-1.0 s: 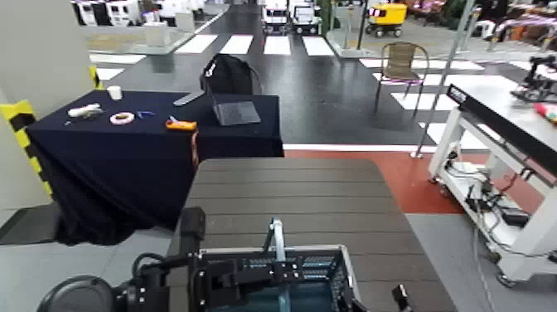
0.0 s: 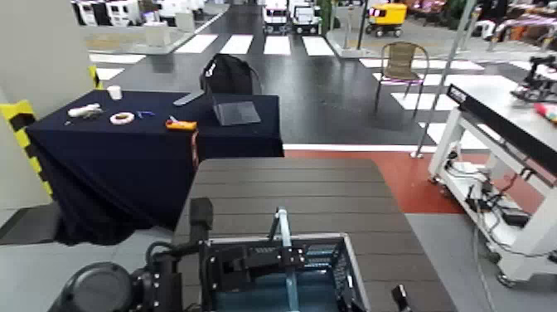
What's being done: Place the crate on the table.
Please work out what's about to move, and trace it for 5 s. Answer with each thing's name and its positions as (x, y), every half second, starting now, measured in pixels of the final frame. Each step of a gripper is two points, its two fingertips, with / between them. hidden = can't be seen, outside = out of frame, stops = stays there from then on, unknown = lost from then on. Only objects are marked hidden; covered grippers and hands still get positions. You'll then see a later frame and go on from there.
blue plastic crate with handle: (283, 286) (291, 274) (299, 261) (302, 255) (303, 253) (303, 258) (304, 263) stops
robot's left gripper: (305, 253)/(305, 253) (307, 233)/(307, 233) (316, 216)/(316, 216) (318, 210)/(318, 210) (320, 210)/(320, 210) (318, 212)/(319, 211) (317, 225)/(319, 222) (302, 218)/(309, 210) (274, 204)/(290, 202) (214, 190)/(249, 193) (162, 219)/(209, 220)

